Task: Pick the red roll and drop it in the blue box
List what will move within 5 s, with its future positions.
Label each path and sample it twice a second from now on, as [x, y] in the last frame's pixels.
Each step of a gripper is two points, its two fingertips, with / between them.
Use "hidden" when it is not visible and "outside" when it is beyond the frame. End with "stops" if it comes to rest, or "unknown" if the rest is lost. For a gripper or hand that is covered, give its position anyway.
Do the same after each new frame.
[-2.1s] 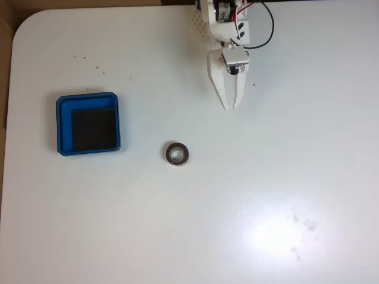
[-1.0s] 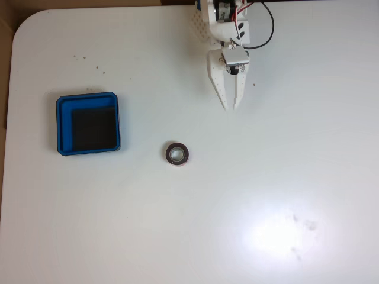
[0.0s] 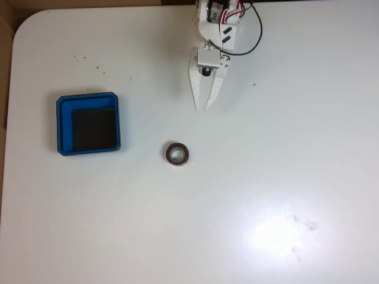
red roll with dark face: [177, 154] [177, 154] [177, 154] [177, 154] [177, 154] [178, 154] [178, 153] [177, 153] [176, 153] [172, 153] [148, 146]
gripper: [200, 107]/[200, 107] [197, 123]/[197, 123] [197, 132]/[197, 132] [187, 149]/[191, 151] [185, 153]/[200, 160] [181, 159]/[196, 167] [181, 156]/[195, 164] [181, 156]/[196, 164] [181, 156]/[181, 157] [179, 159]/[180, 159] [155, 154]/[156, 155]

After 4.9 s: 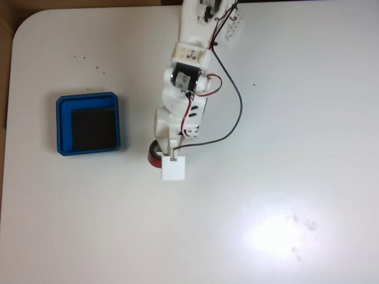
red roll with dark face: [160, 154] [96, 115] [74, 117] [79, 120] [85, 122] [90, 125] stops
gripper: [168, 159]/[169, 160] [96, 121]/[97, 122] [76, 121]/[76, 122] [81, 124]/[81, 124] [81, 124]/[81, 125] [79, 123]/[81, 130] [137, 110]/[142, 115] [197, 107]/[206, 108] [225, 111]/[234, 110] [225, 110]/[235, 108] [225, 108]/[227, 108]

